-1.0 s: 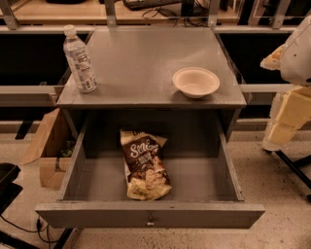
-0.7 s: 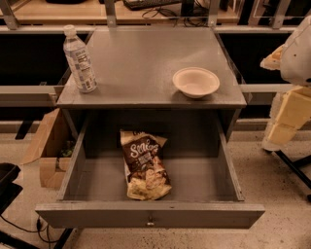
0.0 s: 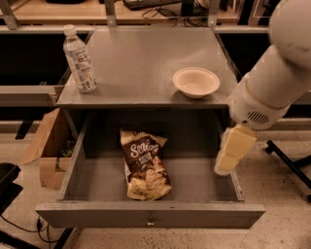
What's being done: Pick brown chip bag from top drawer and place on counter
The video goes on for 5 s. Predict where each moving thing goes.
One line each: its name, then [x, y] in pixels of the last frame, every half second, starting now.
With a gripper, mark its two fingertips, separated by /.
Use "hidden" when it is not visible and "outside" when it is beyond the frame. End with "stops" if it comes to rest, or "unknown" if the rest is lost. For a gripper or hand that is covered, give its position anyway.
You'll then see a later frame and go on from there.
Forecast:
brown chip bag: [145, 165] [145, 165] [145, 165] [144, 165] [143, 166] [138, 167] [136, 166] [140, 165] [153, 162] [169, 133] [185, 104]
robot gripper: [221, 172]/[220, 162] [187, 186]/[188, 175] [166, 192]/[168, 179] [149, 195]/[152, 180] [130, 194]/[135, 178] [125, 192]/[130, 177] [124, 189]/[128, 179] [129, 187]/[131, 180] [141, 183]/[143, 177] [157, 151]/[159, 144] [173, 118]/[174, 112]

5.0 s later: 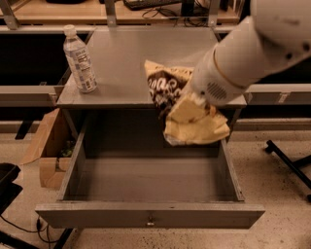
brown chip bag: [185, 104] [177, 43] [171, 20] [167, 16] [163, 12] [153, 19] [148, 20] [144, 18] [143, 19] [128, 51] [128, 52]
robot gripper: [173, 118]/[174, 112] [162, 59]/[163, 54] [156, 35]/[157, 31] [153, 28]/[155, 25] [150, 21]/[152, 19] [142, 27]/[144, 25] [138, 28]/[140, 25] [136, 25]/[138, 23] [135, 25]/[137, 22] [128, 26]/[132, 22] [127, 21]/[131, 18]

